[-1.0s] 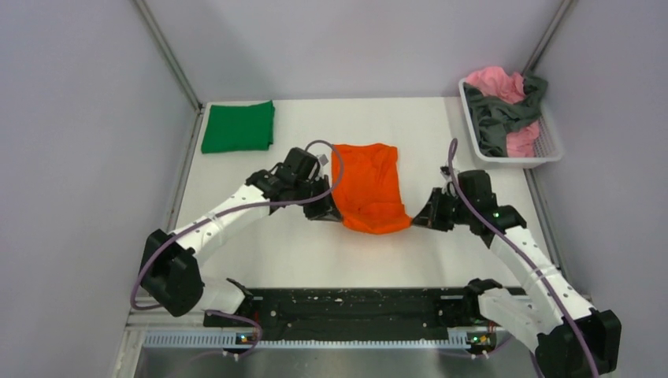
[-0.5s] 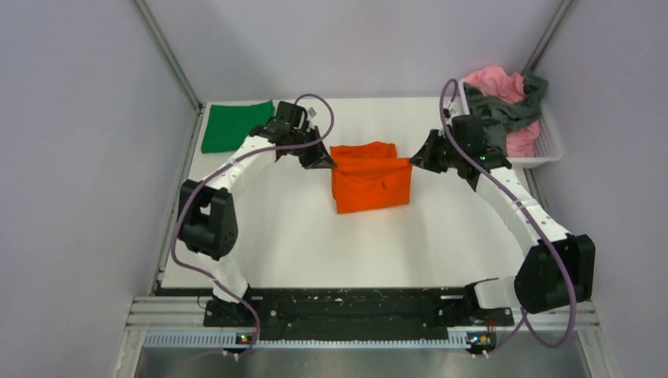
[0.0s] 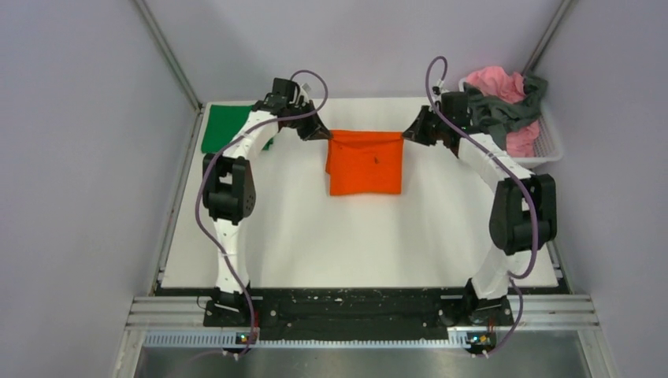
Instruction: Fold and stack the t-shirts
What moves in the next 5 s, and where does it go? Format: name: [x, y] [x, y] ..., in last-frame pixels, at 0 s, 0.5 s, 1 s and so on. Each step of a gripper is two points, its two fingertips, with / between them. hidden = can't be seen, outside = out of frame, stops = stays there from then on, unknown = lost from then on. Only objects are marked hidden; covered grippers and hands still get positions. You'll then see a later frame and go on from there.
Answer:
orange t-shirt: [365, 163] [362, 161] [362, 161] [371, 163] [350, 158] [293, 133] [265, 118] [258, 112] [253, 111] [249, 113] [243, 120]
robot's left gripper: [331, 137]/[331, 137] [315, 137]/[332, 124] [321, 152]/[341, 145] [340, 163]/[350, 162] [323, 153]/[323, 153] [269, 117]/[269, 117] [255, 95]/[255, 95] [248, 90]/[248, 90] [240, 83]/[240, 83] [234, 92]/[234, 92] [214, 101]/[229, 107]
robot's right gripper: [403, 136]/[404, 136] [386, 126]/[407, 134] [398, 142]/[421, 149] [418, 156]/[445, 162] [427, 164]/[457, 170] [428, 165]/[458, 170] [428, 167]/[458, 172] [429, 168]/[459, 173] [428, 171]/[458, 176] stops

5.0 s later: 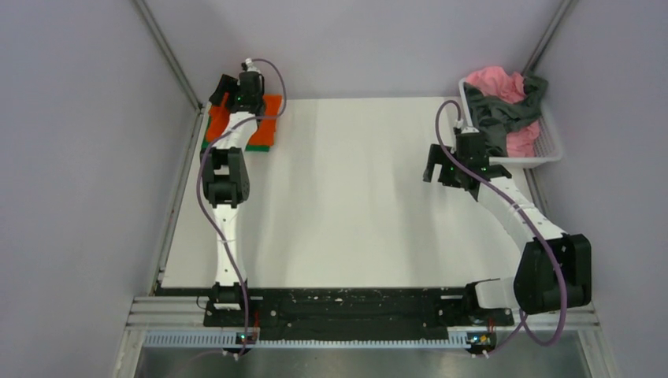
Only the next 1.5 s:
robot's left gripper: [211, 101]/[230, 107] [217, 105]/[243, 105] [279, 162]/[308, 159] [282, 217]/[309, 209]
robot's right gripper: [426, 175]/[455, 180] [428, 170]/[457, 176] [432, 191]/[461, 199] [435, 201]/[463, 212]

